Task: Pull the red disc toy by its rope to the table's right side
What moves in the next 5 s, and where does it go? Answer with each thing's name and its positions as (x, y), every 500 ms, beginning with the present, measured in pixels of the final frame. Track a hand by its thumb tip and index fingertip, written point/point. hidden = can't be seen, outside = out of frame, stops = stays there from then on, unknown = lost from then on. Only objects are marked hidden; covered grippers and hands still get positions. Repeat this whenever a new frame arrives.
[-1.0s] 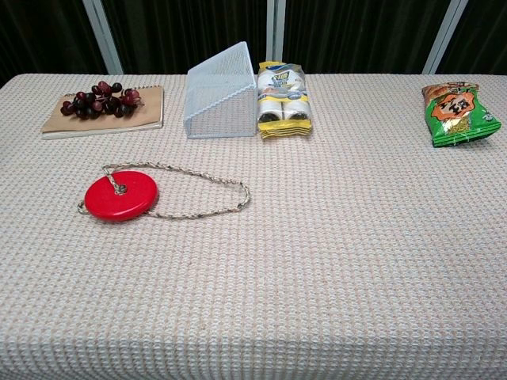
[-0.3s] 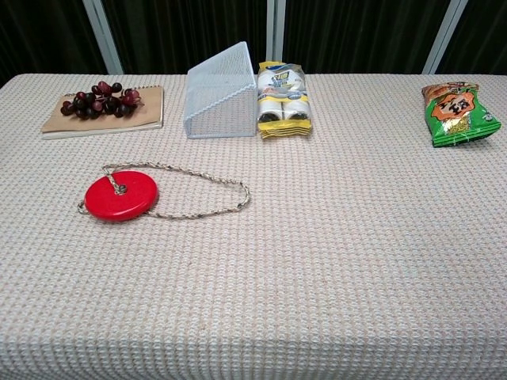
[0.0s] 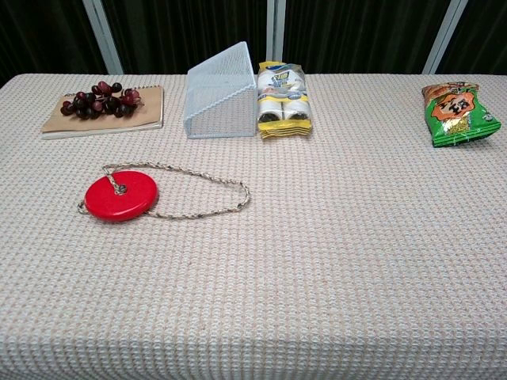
red disc toy with rope: (131, 195) (131, 195) (131, 195) (131, 195) (132, 195) (135, 194) (164, 189) (276, 185) (426, 190) (502, 192) (501, 191)
robot hand: outside (397, 142)/(329, 90) (281, 184)/(219, 145) (260, 213)/(204, 178) (270, 215)/(215, 181) (283, 201)/(235, 174) (313, 166)/(300, 166) (386, 133)/(381, 135) outside outside outside

